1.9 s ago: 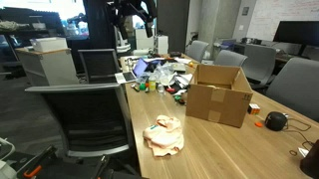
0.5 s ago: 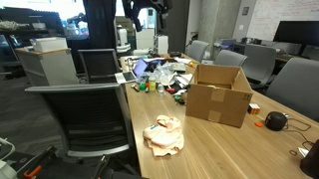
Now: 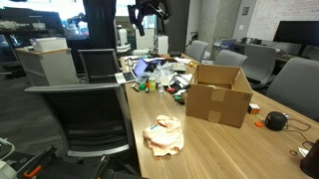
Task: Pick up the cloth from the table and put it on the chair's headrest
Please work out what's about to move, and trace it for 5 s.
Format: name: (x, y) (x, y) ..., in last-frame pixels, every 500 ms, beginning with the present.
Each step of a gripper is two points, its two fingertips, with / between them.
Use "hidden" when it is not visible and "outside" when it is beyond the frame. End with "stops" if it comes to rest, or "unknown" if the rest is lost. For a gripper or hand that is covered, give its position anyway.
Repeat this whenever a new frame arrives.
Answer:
gripper: (165, 32)/(144, 36) (168, 40)/(149, 42) (170, 56)/(153, 55) (174, 71)/(158, 68) (175, 88)/(162, 82) (180, 93)/(167, 87) (178, 94)/(166, 88) (176, 106)/(165, 100) (171, 109)/(161, 102) (169, 117)/(160, 108) (166, 119)/(157, 110)

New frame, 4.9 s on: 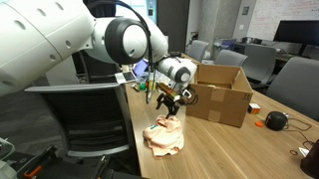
peach cloth: (164, 136) (164, 136) (164, 136) (164, 136) (164, 136) (165, 135) (170, 130) (176, 125) (180, 121) (182, 118) (178, 116)
gripper: (167, 119)/(158, 111) (163, 122)/(154, 113) (162, 136)/(156, 126) (163, 135)/(157, 125) (160, 133)/(157, 127) (160, 129)/(160, 129) (171, 119)/(170, 118) (179, 108)/(179, 108) (183, 102)/(183, 101) (180, 97)/(180, 97) (174, 96)/(174, 95)

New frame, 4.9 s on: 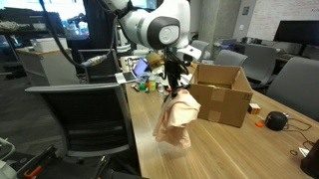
peach cloth: (177, 118) (182, 103) (180, 77) (174, 59) (163, 53) (152, 47) (140, 50) (129, 53) (117, 54) (106, 56) (100, 60)
gripper: (175, 96)/(174, 96) (178, 81)/(177, 80) (177, 49)/(176, 49) (168, 32)/(167, 32) (158, 18)/(158, 19) (146, 19)/(145, 19) (133, 21)/(132, 21) (122, 23)/(122, 23) (113, 24)/(112, 25) (100, 28)/(99, 28) (93, 33)/(92, 33)

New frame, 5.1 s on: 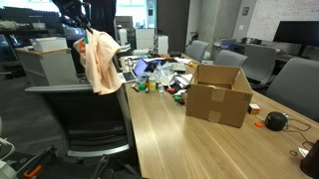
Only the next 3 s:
peach cloth: (99, 61) (94, 61) (92, 64) (97, 82) (101, 88) stops
gripper: (92, 33)/(91, 34) (85, 34)/(85, 35) (83, 33)/(82, 33) (87, 30)/(80, 34) (90, 24)/(74, 35) (103, 22)/(85, 35) (123, 26)/(103, 35)

